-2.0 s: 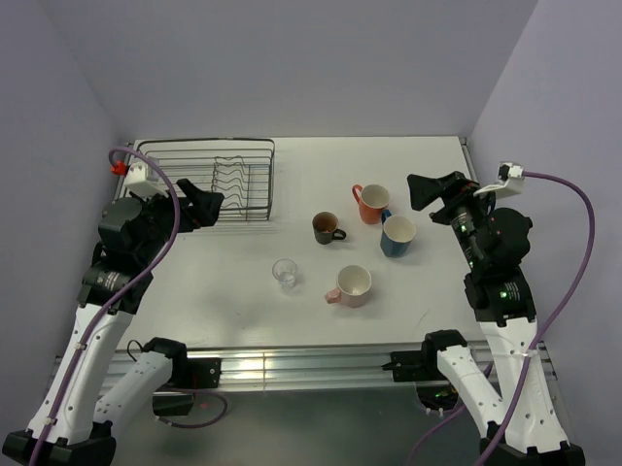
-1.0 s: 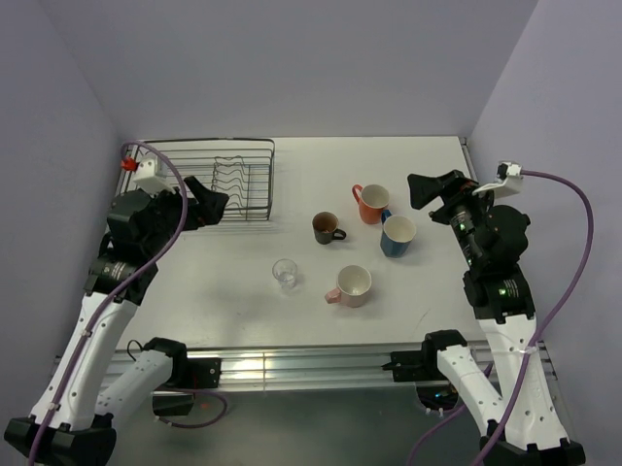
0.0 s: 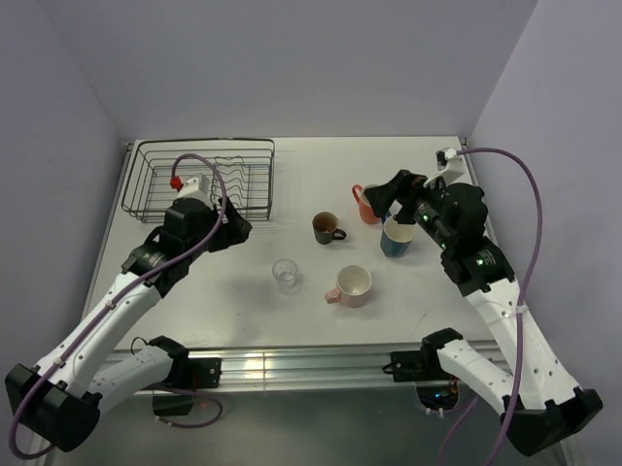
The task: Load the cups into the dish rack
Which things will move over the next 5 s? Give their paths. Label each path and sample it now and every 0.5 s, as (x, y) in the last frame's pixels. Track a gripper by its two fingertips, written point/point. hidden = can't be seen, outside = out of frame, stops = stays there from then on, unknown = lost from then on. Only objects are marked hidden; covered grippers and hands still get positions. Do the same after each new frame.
clear glass cup: (285, 274) (285, 274) (285, 274) (286, 273) (286, 260) (275, 215) (266, 203) (264, 196) (262, 194) stops
robot's left gripper: (224, 232)/(249, 225) (241, 260)/(261, 254) (261, 271)/(278, 268) (270, 270)/(277, 269) (274, 254)/(274, 254) (264, 215)/(264, 215) (264, 208)/(264, 207) (262, 202)/(262, 201) stops
robot's right gripper: (368, 189)/(395, 193) (362, 193)/(390, 197) (359, 195)/(387, 198) (359, 196)/(388, 200) (352, 196)/(381, 198) (316, 193)/(340, 188) (273, 199)/(292, 189) (263, 201)/(282, 191) (268, 195)/(289, 186) (261, 199)/(281, 189) (257, 194)/(268, 189)

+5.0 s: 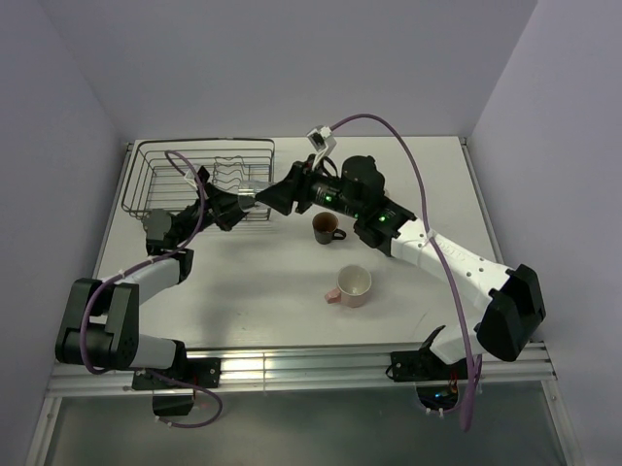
clear glass cup: (258, 194) (257, 189) (254, 151) (259, 174) (258, 183) (256, 197) stops
robot's left gripper: (258, 200)/(258, 200) (262, 205)/(254, 194) (212, 157)/(221, 146) (181, 195)/(201, 182) (178, 205)/(199, 193) (179, 210)/(201, 199) (181, 213)/(202, 202) (181, 213)/(202, 202) (181, 213)/(203, 203) (181, 213)/(203, 203) (187, 215)/(207, 205)
robot's right gripper: (257, 194)/(268, 189) (258, 189)/(270, 184) (253, 141)/(271, 139) (251, 169)/(268, 166) (252, 182)/(268, 177) (247, 195)/(262, 188) (249, 194)/(264, 187) (248, 195)/(266, 186) (246, 196)/(266, 186) (245, 190)/(265, 180) (252, 194)/(268, 186)

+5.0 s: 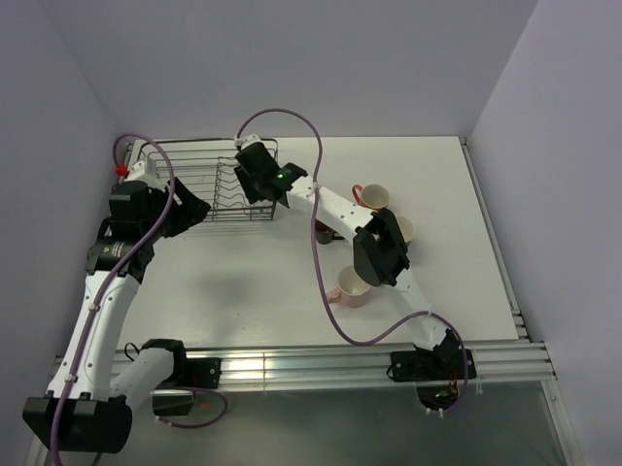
wire dish rack: (204, 181) (204, 181) (204, 181) (204, 181) (204, 181) (204, 181) (205, 181) (210, 184) (216, 192) (219, 199) (221, 205)
robot's right gripper: (253, 194)/(268, 187) (251, 201)/(266, 193) (245, 203)/(260, 195) (230, 199)/(244, 189) (218, 207)/(229, 196) (218, 211)/(230, 199) (221, 215)/(229, 206) (223, 221)/(227, 216) (223, 233)/(226, 229) (223, 255)/(224, 251) (223, 264)/(228, 251)

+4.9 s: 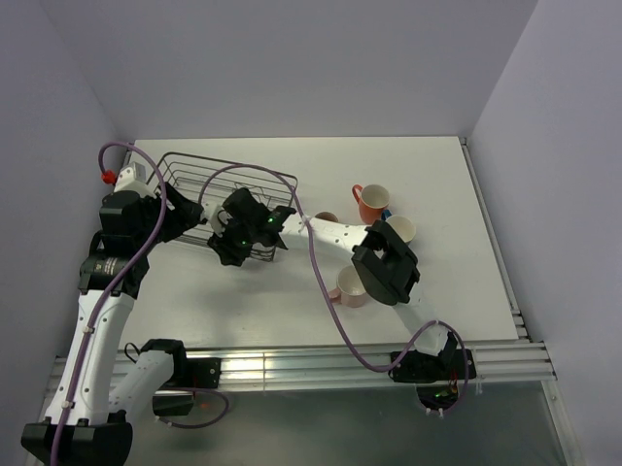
robot's right gripper: (223, 263)/(227, 252) (221, 250)/(229, 234) (228, 234)/(238, 219) (244, 209)/(254, 198) (266, 220)/(277, 209) (267, 222)/(278, 210) (269, 227)/(280, 214) stops

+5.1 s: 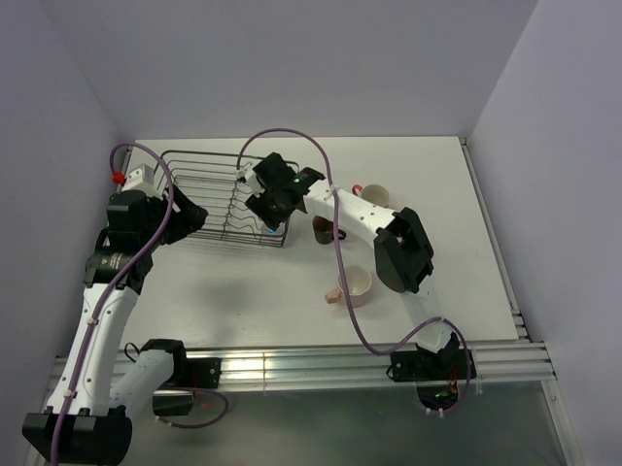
robot's left gripper: (183, 221)/(205, 211) (183, 221)/(205, 211) (183, 221)/(205, 211) (183, 221)/(205, 211) (184, 222)/(206, 211) (184, 222)/(206, 211) (189, 218)/(210, 208) (193, 209)/(214, 199) stops
robot's right gripper: (269, 226)/(280, 213) (269, 218)/(281, 206) (267, 215)/(279, 203) (267, 214)/(279, 203) (267, 214)/(279, 202) (263, 207)/(276, 195) (309, 191)/(325, 185) (323, 220)/(334, 216) (316, 226)/(327, 223) (312, 227)/(324, 224) (319, 227)/(319, 227)

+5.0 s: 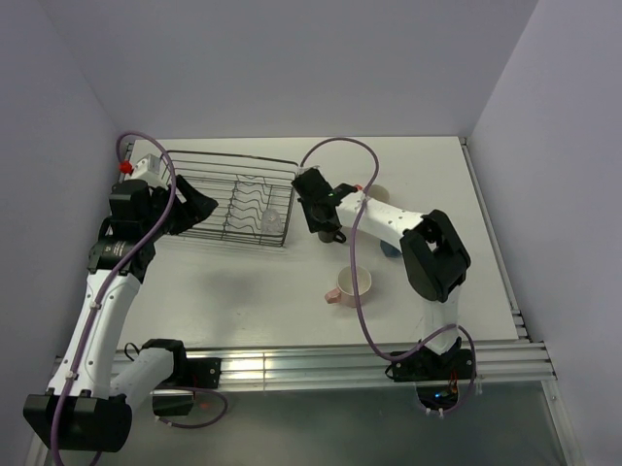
small black mug: (328, 228) (313, 197) (276, 171) (254, 167) (252, 167) (252, 167) (251, 168) (251, 169) (249, 169) (241, 170) (197, 157)
robot's left gripper: (195, 212)/(215, 202) (212, 205)/(233, 194) (226, 179)/(244, 171) (231, 172)/(245, 166) (242, 172)/(253, 169) (245, 172)/(255, 169) (244, 172)/(254, 169) (241, 167)/(254, 163) (242, 168)/(253, 165) (231, 171)/(245, 165) (177, 155)/(196, 142)
robot's right gripper: (319, 226)/(319, 226) (326, 195)/(326, 195) (260, 164)/(260, 164) (255, 152)/(255, 152) (255, 154)/(255, 154) (255, 154)/(255, 154) (255, 154)/(255, 154) (255, 156)/(255, 156) (254, 155)/(254, 157) (264, 148)/(268, 155) (308, 144)/(318, 149)

